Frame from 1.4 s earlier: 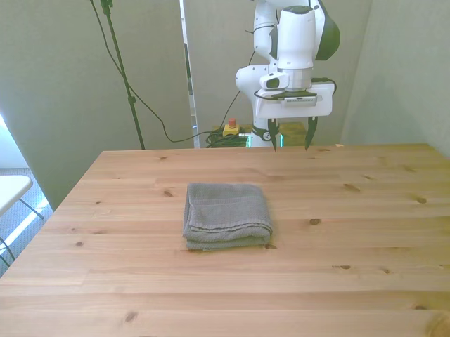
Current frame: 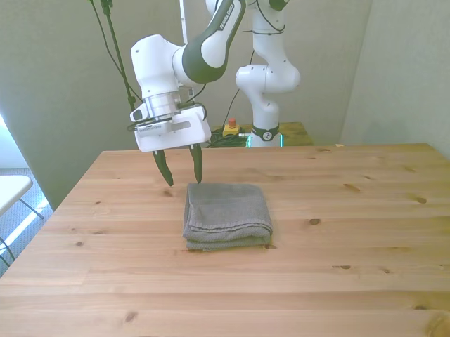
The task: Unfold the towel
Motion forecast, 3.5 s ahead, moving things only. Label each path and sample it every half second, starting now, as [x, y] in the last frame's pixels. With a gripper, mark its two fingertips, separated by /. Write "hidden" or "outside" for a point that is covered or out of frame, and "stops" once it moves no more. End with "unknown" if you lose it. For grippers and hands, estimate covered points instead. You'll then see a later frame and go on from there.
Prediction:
gray towel: [227, 216] [227, 216] [227, 216] [228, 214] [241, 212] [253, 210] [292, 211] [303, 216]
gripper: [173, 183]/[199, 180] [187, 191]/[213, 187] [193, 193]/[212, 190] [203, 187]/[212, 185] [246, 168]/[246, 168] [285, 165]/[285, 165] [338, 172]/[338, 172] [362, 184]/[365, 177]

